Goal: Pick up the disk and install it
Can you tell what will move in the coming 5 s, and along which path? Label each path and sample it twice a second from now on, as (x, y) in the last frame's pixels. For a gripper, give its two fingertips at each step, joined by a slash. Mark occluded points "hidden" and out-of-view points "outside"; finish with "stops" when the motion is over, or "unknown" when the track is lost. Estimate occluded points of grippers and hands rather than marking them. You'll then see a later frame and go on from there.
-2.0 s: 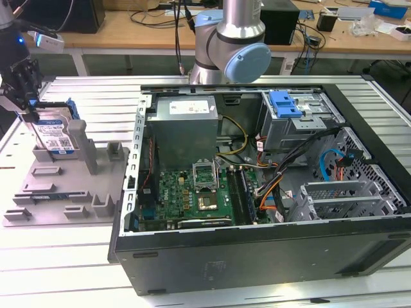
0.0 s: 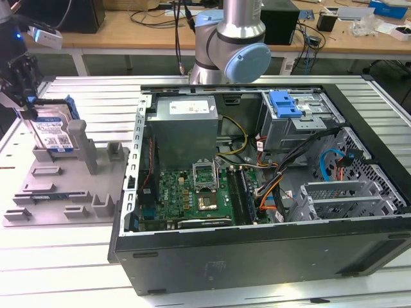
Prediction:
hard disk in blue caddy: (53, 129) (52, 127) (51, 126) (51, 124) (49, 122) (48, 119) (47, 116) (45, 112) (44, 109) (43, 106) (41, 102)
black robot gripper: (30, 119)/(33, 114) (29, 117)/(32, 112) (28, 115)/(31, 110) (27, 113)/(30, 108) (25, 110)/(28, 105) (23, 106)/(26, 101) (21, 103)/(24, 98) (19, 99)/(23, 94) (18, 96)/(21, 90) (16, 92)/(19, 87) (13, 88)/(16, 83)

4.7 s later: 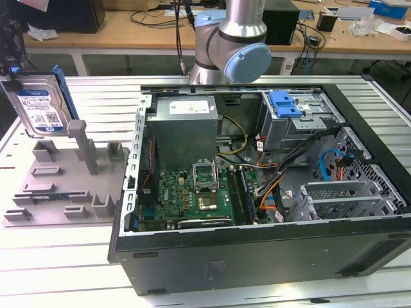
hard disk in blue caddy: (42, 105) (40, 101) (38, 97) (36, 93) (35, 90) (33, 86) (31, 81) (29, 77) (27, 74) (26, 71) (23, 66)
black robot gripper: (15, 90)/(18, 85) (12, 86)/(15, 81) (10, 82)/(13, 77) (7, 77)/(10, 72) (5, 74)/(8, 69) (2, 69)/(6, 64) (0, 64)/(3, 59) (0, 60)/(0, 55) outside outside outside

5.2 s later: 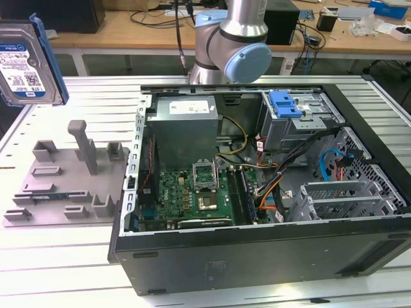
hard disk in blue caddy: (22, 64) (19, 57) (17, 53) (16, 49) (15, 47) (17, 48) (25, 49) (35, 53) (45, 57) (58, 61) (71, 66)
black robot gripper: outside outside outside outside outside outside outside outside (6, 34)/(10, 29) (20, 38)/(24, 33) (34, 43)/(38, 37)

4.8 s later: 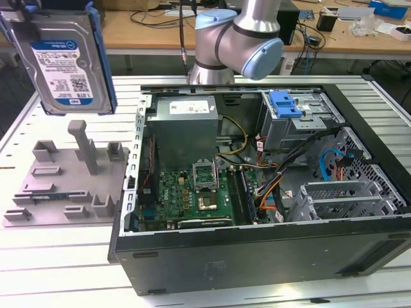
hard disk in blue caddy: (66, 64) (79, 69) (102, 76) (119, 81) (143, 85) (171, 94) (197, 102) (224, 109) (251, 116) (277, 123) (282, 124)
black robot gripper: (28, 41)/(32, 35) (43, 46)/(47, 40) (69, 53)/(72, 47) (87, 58)/(90, 51) (113, 63)/(116, 56) (144, 71)/(145, 64) (172, 79)/(172, 71) (201, 86)/(201, 78) (230, 94)/(229, 86) (259, 102)/(258, 93) (265, 104)/(263, 95)

